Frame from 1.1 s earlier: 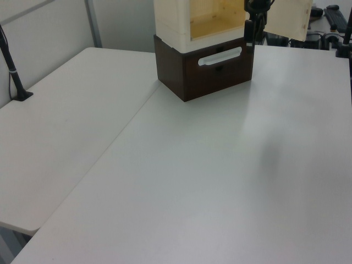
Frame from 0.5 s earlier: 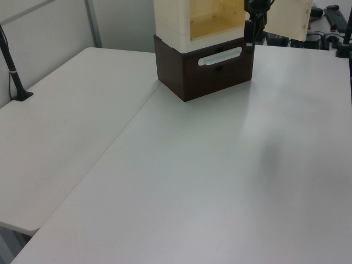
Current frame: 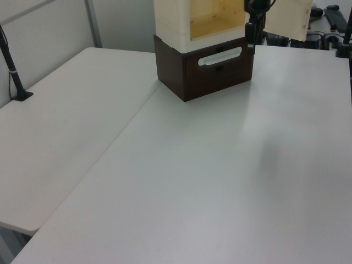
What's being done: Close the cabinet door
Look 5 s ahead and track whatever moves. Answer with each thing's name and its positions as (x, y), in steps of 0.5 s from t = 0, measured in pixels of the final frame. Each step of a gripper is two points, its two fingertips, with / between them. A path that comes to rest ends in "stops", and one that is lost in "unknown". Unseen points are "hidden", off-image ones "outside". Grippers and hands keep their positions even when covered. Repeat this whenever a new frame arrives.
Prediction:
cream cabinet door: (279, 15) (279, 15) (279, 15) (279, 15) (279, 15) (279, 15) (276, 16) (250, 22) (222, 17) stops
gripper: (257, 45)/(251, 54) (254, 51)/(254, 52) (262, 21)/(262, 21) outside outside outside outside outside outside (241, 11)/(241, 11) (216, 16)/(216, 16)

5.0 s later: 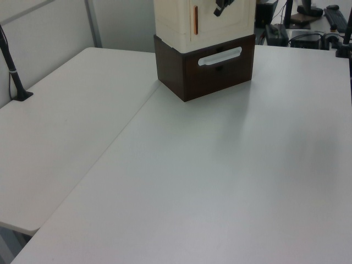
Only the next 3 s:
gripper: (215, 15)/(215, 15) (215, 2)/(214, 2) outside (221, 34)/(221, 34) (250, 49)/(250, 49) (271, 46)/(269, 48) (274, 37)/(268, 48)

